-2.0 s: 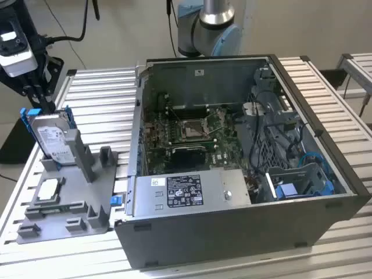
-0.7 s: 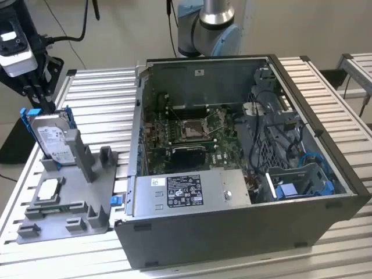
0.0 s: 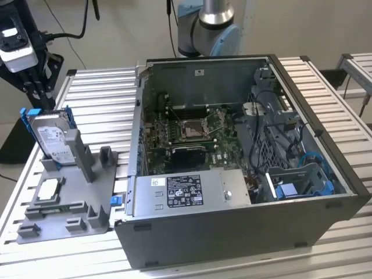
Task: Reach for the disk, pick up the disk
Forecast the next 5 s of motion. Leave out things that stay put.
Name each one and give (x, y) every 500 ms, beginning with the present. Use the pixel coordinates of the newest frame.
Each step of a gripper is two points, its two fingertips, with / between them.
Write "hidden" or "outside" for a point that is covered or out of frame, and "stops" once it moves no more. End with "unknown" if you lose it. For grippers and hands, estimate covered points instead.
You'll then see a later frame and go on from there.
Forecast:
black robot gripper: (47, 110)/(51, 109) (42, 108)/(46, 107) (38, 107)/(42, 106) (35, 106)/(39, 105) (32, 105)/(36, 104) (29, 105)/(33, 103) stops

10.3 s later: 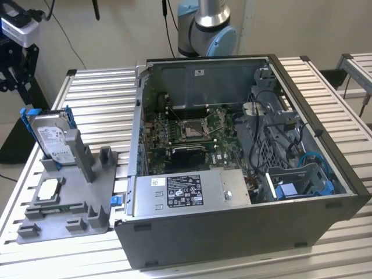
black robot gripper: (26, 105)/(30, 103) (26, 105)/(29, 103) (26, 105)/(29, 103) (26, 105)/(29, 103) (26, 105)/(29, 103) (26, 105)/(28, 103) (26, 105)/(28, 103) (26, 105)/(28, 103) (26, 106)/(28, 103) (23, 111)/(33, 102) (23, 116)/(37, 102)

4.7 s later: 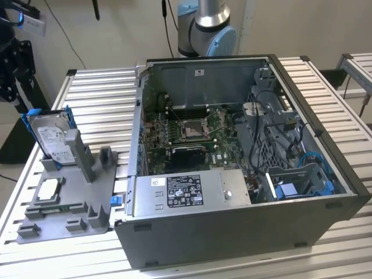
black robot gripper: (23, 113)/(35, 101) (23, 119)/(38, 103) (25, 123)/(41, 105) (27, 126)/(42, 109) (29, 129)/(44, 112) (30, 131)/(45, 114) (31, 133)/(46, 115) (31, 134)/(46, 116) (33, 136)/(48, 119) (35, 138)/(50, 121) (37, 140)/(51, 123)

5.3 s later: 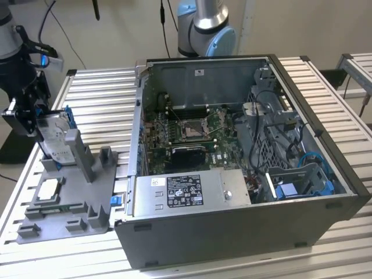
black robot gripper: (38, 142)/(52, 124) (41, 145)/(54, 127) (42, 146)/(55, 129) (43, 146)/(54, 131) (45, 144)/(52, 134) stops

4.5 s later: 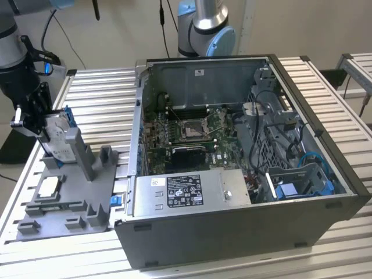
hard disk in blue caddy: (55, 137) (55, 137) (55, 137) (55, 137) (55, 136) (55, 134) (54, 132) (52, 129) (51, 126) (50, 123) (49, 121)
black robot gripper: (45, 142)/(51, 135) (45, 142)/(51, 135) (45, 142)/(51, 135) (45, 142)/(51, 135) (45, 141)/(51, 134) (44, 140)/(50, 133) (43, 137)/(48, 130) (41, 134)/(47, 127) (40, 131)/(45, 124) (38, 129)/(44, 122) (36, 126)/(42, 119)

